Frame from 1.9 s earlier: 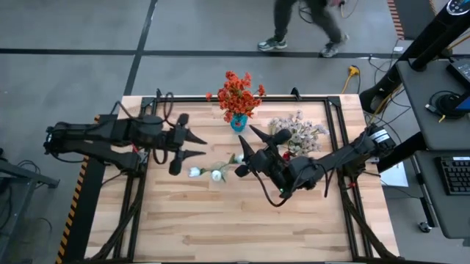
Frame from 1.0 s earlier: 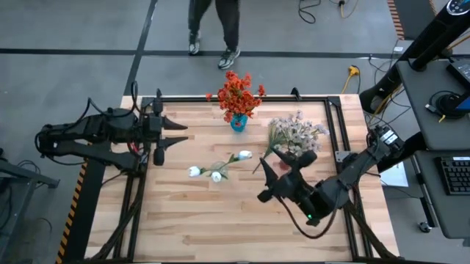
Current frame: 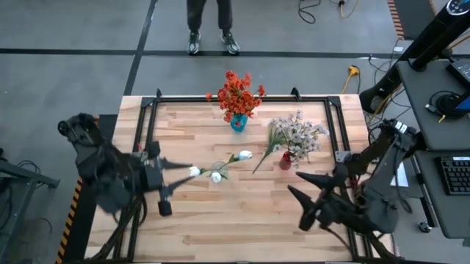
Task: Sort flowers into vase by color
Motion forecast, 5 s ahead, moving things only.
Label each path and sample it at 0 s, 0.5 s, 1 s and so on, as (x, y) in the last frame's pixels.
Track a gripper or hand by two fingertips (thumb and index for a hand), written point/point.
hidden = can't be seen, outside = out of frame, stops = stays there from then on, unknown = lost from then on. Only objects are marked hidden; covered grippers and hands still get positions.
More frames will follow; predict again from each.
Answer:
robot's left gripper: (193, 165)/(195, 174) (208, 202)/(210, 210) (230, 236)/(232, 244) (260, 243)/(261, 251) (269, 210)/(272, 216) (271, 203)/(273, 209) (272, 221)/(273, 224) (265, 230)/(264, 234) (241, 217)/(240, 220) (226, 205)/(226, 209) (216, 194)/(216, 198)
robot's right gripper: (287, 184)/(294, 172) (311, 213)/(316, 198) (325, 223)/(328, 207) (319, 232)/(320, 215) (329, 235)/(331, 218) (329, 235)/(331, 218) (328, 233)/(330, 217) (324, 232)/(326, 215) (294, 212)/(296, 199) (281, 206)/(285, 195) (262, 199)/(268, 192)

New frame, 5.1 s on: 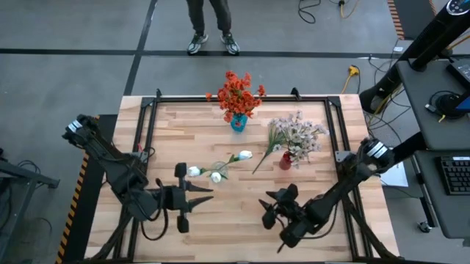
robot's left gripper: (213, 192)/(213, 196) (205, 186)/(205, 190) (198, 181)/(198, 185) (192, 178)/(192, 182) (193, 179)/(193, 183) (193, 179)/(193, 183) (192, 179)/(192, 182) (192, 179)/(192, 182) (192, 179)/(192, 182) (185, 168)/(185, 171) (182, 161)/(182, 165)
robot's right gripper: (260, 199)/(266, 192) (254, 192)/(261, 188) (251, 176)/(259, 174) (252, 171)/(260, 169) (252, 177)/(259, 175) (246, 184)/(254, 181) (253, 170)/(261, 168) (252, 171)/(260, 170) (246, 187)/(254, 184) (249, 174)/(257, 173) (251, 172)/(259, 171)

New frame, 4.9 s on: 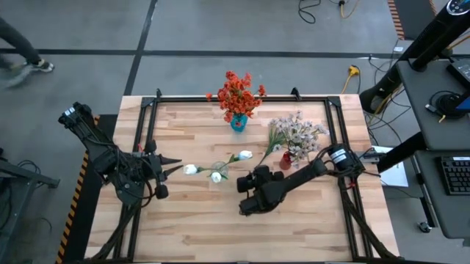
pale purple flower bunch: (273, 138) (273, 138) (273, 138) (270, 137) (255, 136) (254, 150) (251, 162) (251, 165) (251, 165) (251, 166) (250, 170)
passerby's hand: outside outside outside outside outside outside outside outside outside (101, 60)/(98, 65) (145, 39)/(142, 44)
robot's right gripper: (250, 172)/(259, 170) (249, 167)/(262, 166) (253, 164)/(263, 164) (254, 165)/(262, 165) (258, 168)/(258, 168) (260, 182)/(260, 182) (262, 202)/(263, 202) (255, 191)/(263, 189) (246, 174)/(256, 171) (248, 177)/(257, 174) (252, 178)/(253, 178)

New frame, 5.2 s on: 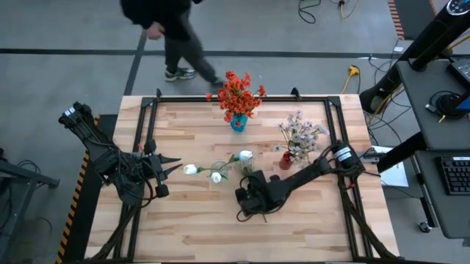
pale purple flower bunch: (249, 172) (251, 183) (259, 166) (267, 149) (268, 146) (261, 172) (255, 193) (252, 198) (249, 194) (249, 191) (256, 180)
passerby's hand: (163, 30)/(160, 35) (253, 36)/(251, 42) (288, 27)/(286, 33) (324, 18)/(321, 23) outside outside outside outside outside outside outside
robot's left gripper: (181, 160)/(182, 163) (181, 160)/(182, 164) (182, 160)/(183, 163) (183, 161)/(184, 164) (184, 186)/(184, 189) (201, 201)/(200, 206) (245, 200)/(244, 207) (268, 191)/(264, 208) (268, 190)/(265, 204) (269, 187)/(268, 193) (270, 183)/(270, 183)
robot's right gripper: (251, 183)/(252, 182) (255, 196)/(256, 196) (271, 215)/(271, 215) (262, 174)/(263, 174) (275, 156)/(276, 155) (273, 180)/(273, 179) (268, 196)/(268, 195) (266, 196)/(267, 195) (262, 188)/(263, 187) (260, 183)/(260, 182) (266, 177)/(269, 166)

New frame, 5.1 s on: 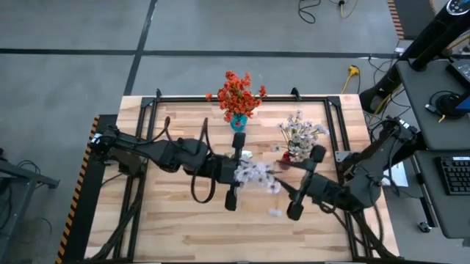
pale purple flower bunch: (258, 177) (263, 172) (271, 167) (278, 162) (280, 158) (281, 155) (281, 153) (283, 153) stops
robot's left gripper: (271, 178)/(271, 178) (273, 173)/(273, 173) (280, 168)/(280, 168) (289, 162)/(289, 162) (289, 159)/(289, 159) (289, 156)/(289, 156) (289, 154)/(289, 154) (290, 155)/(290, 155) (290, 153)/(290, 153) (290, 156)/(290, 156) (290, 157)/(290, 157)
robot's right gripper: (270, 174)/(275, 161) (285, 162)/(293, 149) stops

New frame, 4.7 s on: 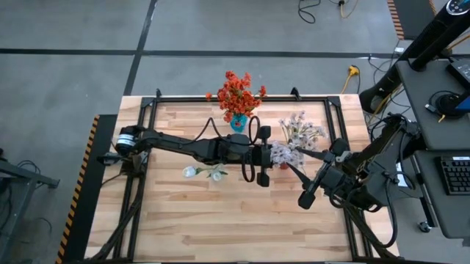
robot's right gripper: (287, 161)/(294, 148) (286, 161)/(294, 148) (286, 161)/(294, 148) (288, 162)/(295, 149) (320, 200)/(325, 185) (309, 217)/(311, 205) (308, 195)/(314, 189) (298, 186)/(304, 180) (296, 178)/(301, 171) (291, 172)/(300, 163) (286, 165)/(296, 156)

